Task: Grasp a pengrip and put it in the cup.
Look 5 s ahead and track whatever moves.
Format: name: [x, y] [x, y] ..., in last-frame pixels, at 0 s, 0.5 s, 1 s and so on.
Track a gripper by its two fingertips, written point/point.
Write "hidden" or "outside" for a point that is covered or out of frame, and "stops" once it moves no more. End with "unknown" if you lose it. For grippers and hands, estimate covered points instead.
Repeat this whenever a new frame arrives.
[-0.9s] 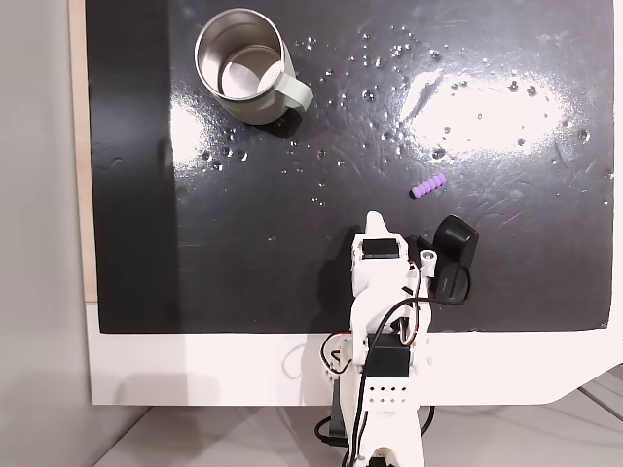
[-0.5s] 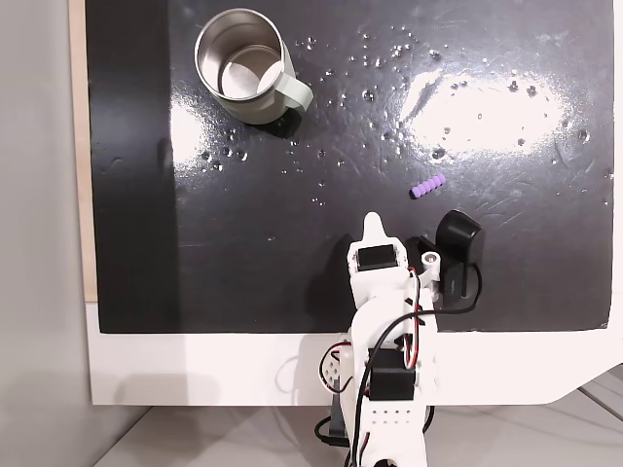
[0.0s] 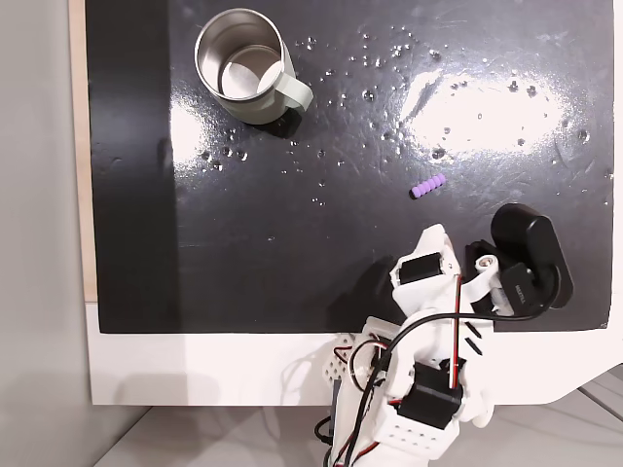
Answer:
purple ribbed pen grip: [428, 186] [428, 186] [428, 186] [428, 186] [435, 196] [440, 204] hidden hidden hidden hidden hidden
gripper: [447, 237]/[447, 237] [476, 208]/[460, 180] [453, 215]/[437, 179] [439, 211]/[428, 182] [437, 212]/[435, 206] [443, 195]/[443, 194] [410, 140]/[409, 139] [286, 103]/[286, 102] [234, 81]/[234, 80] [233, 62]/[233, 61] [234, 58]/[226, 0]

